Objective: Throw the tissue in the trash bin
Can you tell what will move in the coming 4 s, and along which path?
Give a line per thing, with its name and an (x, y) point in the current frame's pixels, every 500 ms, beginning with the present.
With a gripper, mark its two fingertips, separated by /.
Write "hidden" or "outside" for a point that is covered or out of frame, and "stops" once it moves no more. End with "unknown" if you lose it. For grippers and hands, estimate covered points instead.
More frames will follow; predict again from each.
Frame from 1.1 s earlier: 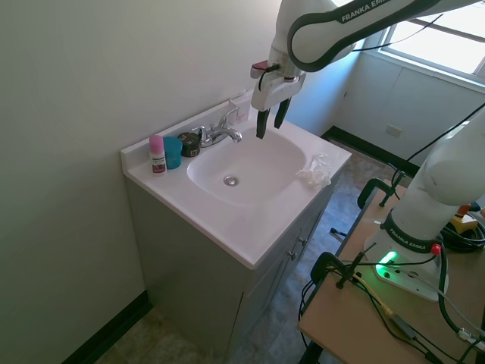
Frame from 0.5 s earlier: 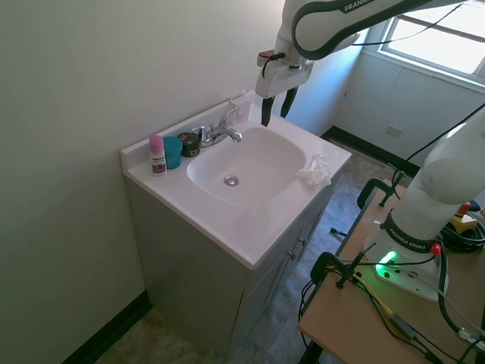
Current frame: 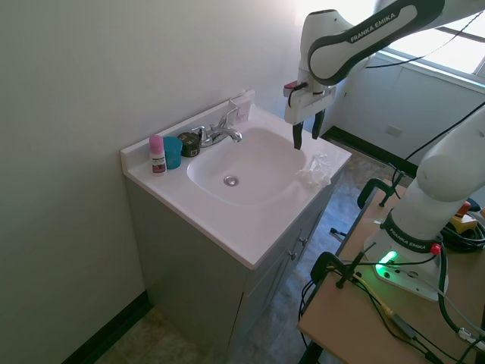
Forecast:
crumpled white tissue: (316, 171) (316, 172) (315, 174) (310, 173) (307, 172) (301, 127) (297, 102) (295, 109) (294, 116)
robot gripper: (298, 149)/(314, 139) (306, 167)/(321, 157) (304, 176)/(317, 165) (303, 173)/(311, 166) (304, 168)/(308, 164) (300, 121)/(304, 119) (297, 96)/(301, 94) (296, 101)/(300, 101) (295, 107)/(299, 107)

